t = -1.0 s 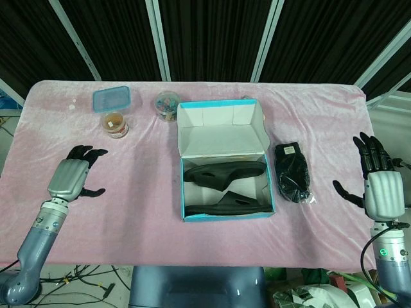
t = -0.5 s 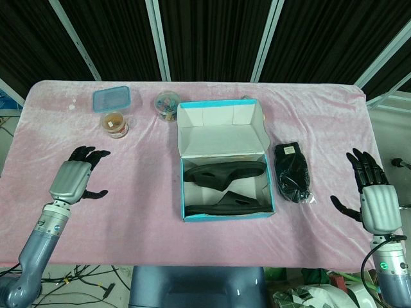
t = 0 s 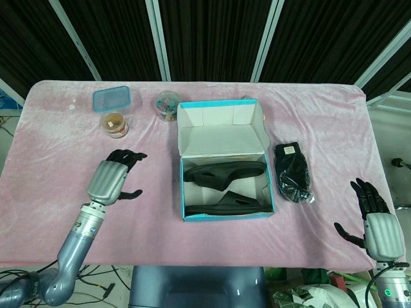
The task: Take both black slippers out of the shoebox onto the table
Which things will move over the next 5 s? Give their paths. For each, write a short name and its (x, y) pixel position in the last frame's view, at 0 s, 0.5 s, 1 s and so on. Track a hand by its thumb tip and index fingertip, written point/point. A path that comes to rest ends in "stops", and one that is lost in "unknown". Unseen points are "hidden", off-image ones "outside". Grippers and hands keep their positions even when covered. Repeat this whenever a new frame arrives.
black slipper: (223, 174) (223, 174) (223, 174) (223, 174) (222, 174) (219, 170) (220, 165) (206, 161) (149, 156) (117, 165) (120, 183)
left robot hand: (142, 191)/(146, 155) (187, 187)/(194, 153) (212, 188)/(221, 155) (217, 185)/(225, 151) (219, 184)/(226, 156) (216, 178)/(222, 158) (211, 173)/(221, 155) (189, 165)/(206, 146) (138, 160)/(150, 140) (127, 154)/(129, 122) (160, 181)/(168, 140)
right robot hand: (335, 223)/(351, 182) (339, 230)/(358, 189) (344, 235)/(365, 194) (349, 237)/(369, 197) (352, 240)/(374, 200) (356, 243)/(379, 204) (354, 241)/(375, 201) (352, 238)/(372, 198) (348, 236)/(368, 196) stops

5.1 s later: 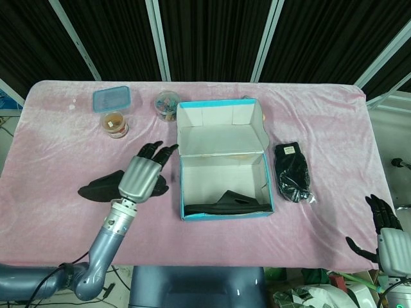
black slipper: (122, 187) (119, 178) stops
black slipper: (229, 205) (229, 205) (229, 205) (229, 205) (229, 203) (231, 200) (228, 192) (228, 184) (229, 180) (224, 175) (194, 172)
blue and white shoebox: (224, 160) (224, 160) (224, 160) (224, 160) (225, 159) (226, 158) (225, 157) (226, 158) (228, 161) (227, 168) (227, 168)
left robot hand: (168, 187)/(178, 146) (211, 209)/(227, 171) (221, 215)/(239, 177) (224, 217)/(241, 178) (225, 213)/(241, 180) (228, 207)/(242, 181) (225, 200)/(239, 177) (221, 193)/(236, 169) (218, 188)/(234, 163) (209, 183)/(225, 155) (177, 180)/(196, 151)
right robot hand: (347, 237)/(366, 197) (351, 240)/(371, 200) (353, 241)/(374, 201) (354, 241)/(377, 202) (355, 242)/(378, 203) (357, 242)/(380, 204) (356, 242)/(379, 203) (356, 242)/(379, 203) (356, 242)/(380, 203) (356, 241)/(378, 202) (353, 238)/(374, 199)

